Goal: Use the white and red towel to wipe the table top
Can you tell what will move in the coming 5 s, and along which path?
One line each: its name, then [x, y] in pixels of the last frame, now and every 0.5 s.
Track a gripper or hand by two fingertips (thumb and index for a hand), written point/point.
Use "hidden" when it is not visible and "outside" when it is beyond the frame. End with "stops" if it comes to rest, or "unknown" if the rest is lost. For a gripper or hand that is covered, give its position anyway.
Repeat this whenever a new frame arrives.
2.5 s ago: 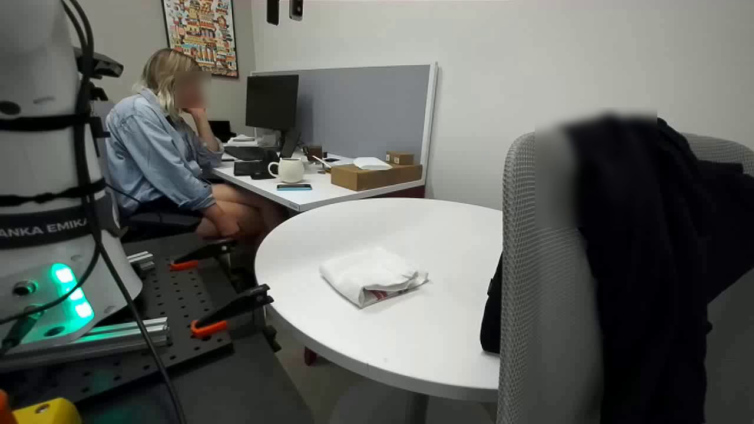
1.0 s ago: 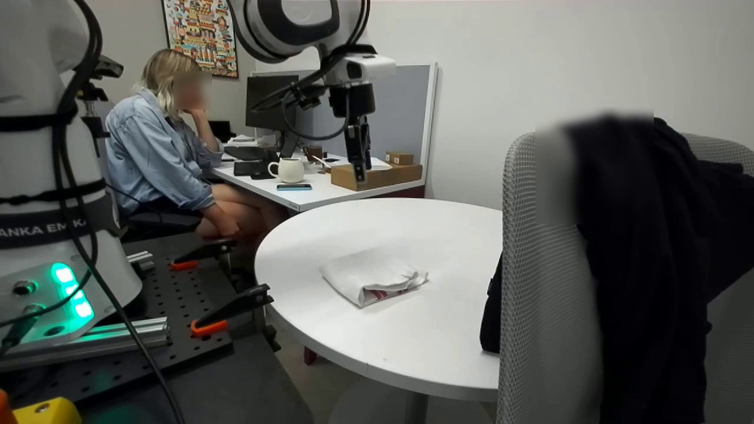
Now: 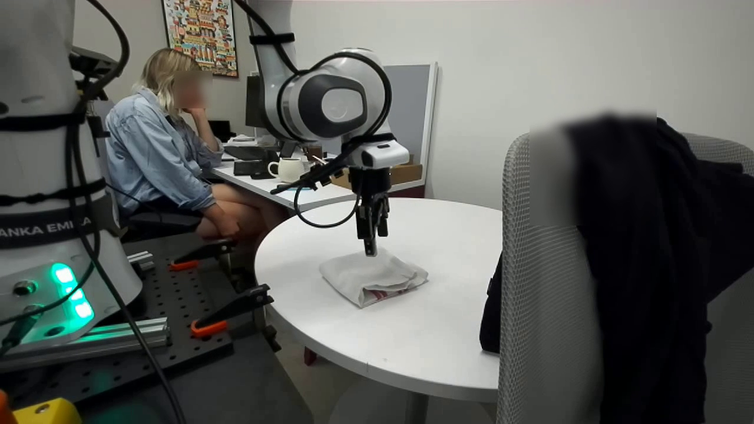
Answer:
white and red towel: [372, 277] [372, 278] [374, 276] [365, 264] [366, 260] [395, 263] [415, 274] [400, 298] [339, 281] [327, 263] [363, 244]
gripper: [374, 254]/[383, 236] [369, 277]/[379, 260] [375, 270]/[377, 265] [362, 258]/[362, 256] [363, 254]/[363, 253] [389, 249]/[389, 248] [422, 269]/[422, 267] [397, 294]/[397, 291] [324, 277]/[324, 275] [328, 260]/[327, 258] [363, 241]/[363, 240]

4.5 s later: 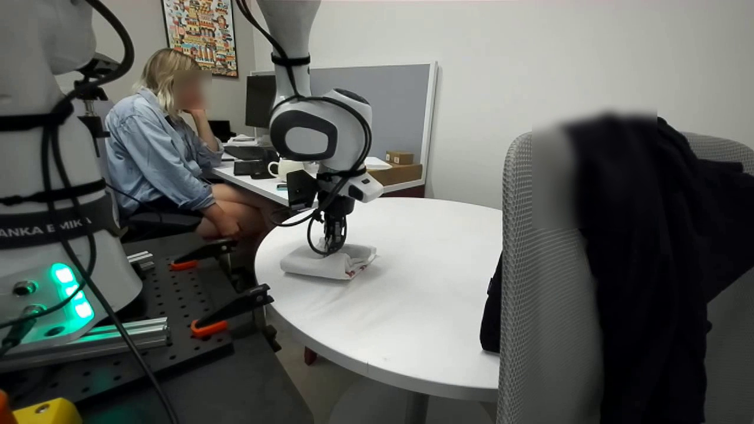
white and red towel: [329, 261] [367, 244] [423, 252] [443, 277] [391, 277] [358, 260] [325, 243] [331, 224] [357, 220] [386, 229] [389, 239]
human hand on the left: [237, 226]/[234, 236] [237, 226]/[234, 236] [237, 226]/[234, 236] [237, 226]/[234, 235] [238, 223]/[236, 231] [244, 207]/[247, 206] [250, 192]/[258, 181] [249, 194]/[257, 182] [249, 194]/[256, 183] [249, 194]/[256, 183] outside
human hand on the right: [186, 110]/[193, 101] [186, 110]/[193, 101] [186, 110]/[193, 101] [186, 110]/[193, 101] [186, 110]/[193, 101] [186, 110]/[193, 101] [186, 110]/[193, 101] [196, 110]/[203, 102] [202, 111]/[209, 103] stops
gripper: [330, 258]/[329, 256] [366, 241]/[366, 239] [419, 249]/[419, 247] [446, 275]/[445, 273] [383, 272]/[382, 270] [327, 259]/[326, 258] [326, 240]/[326, 239] [330, 213]/[329, 212] [358, 207]/[357, 205] [408, 225]/[408, 223] [426, 248]/[425, 246]

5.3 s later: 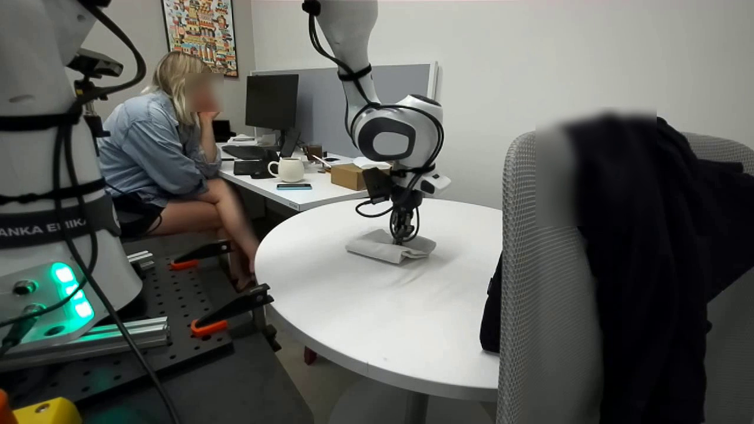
white and red towel: [391, 246] [356, 248] [329, 253] [369, 283] [417, 284] [443, 269] [462, 251] [441, 252] [415, 255] [406, 263] [449, 269]
human hand on the right: [201, 115]/[211, 110] [207, 121]/[216, 115] [212, 126]/[220, 120] stops
gripper: [397, 247]/[397, 245] [341, 239]/[340, 238] [337, 251]/[336, 250] [378, 280]/[377, 278] [421, 281]/[420, 280] [474, 255]/[472, 253] [463, 248]/[461, 247] [438, 236]/[436, 235] [395, 235]/[393, 234] [408, 257]/[406, 256] [464, 265]/[462, 264]

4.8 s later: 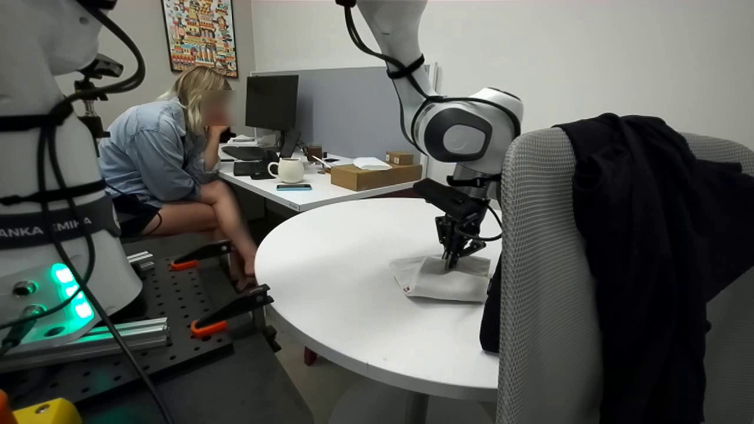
white and red towel: [444, 278] [452, 256] [408, 227] [372, 231] [337, 236] [363, 259] [414, 285] [450, 309] [415, 311] [374, 284] [356, 255]
gripper: [449, 269]/[447, 267] [455, 252]/[453, 250] [410, 218]/[408, 217] [369, 212]/[367, 211] [333, 232]/[331, 231] [358, 252]/[356, 252] [425, 278]/[423, 277] [452, 298]/[449, 297] [410, 305]/[407, 303] [367, 273]/[365, 272] [352, 247]/[350, 246]

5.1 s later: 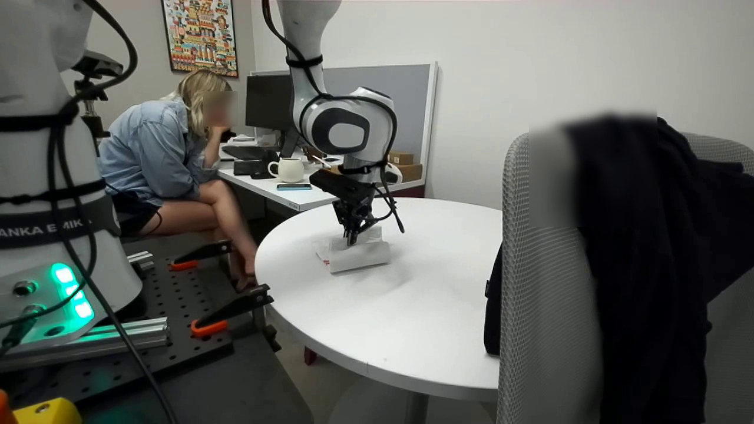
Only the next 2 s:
white and red towel: [353, 251] [346, 233] [380, 226] [406, 231] [408, 232]
gripper: [350, 244]/[349, 243] [340, 223]/[338, 222] [390, 210]/[389, 210] [442, 223]/[428, 217] [459, 211]/[431, 199]

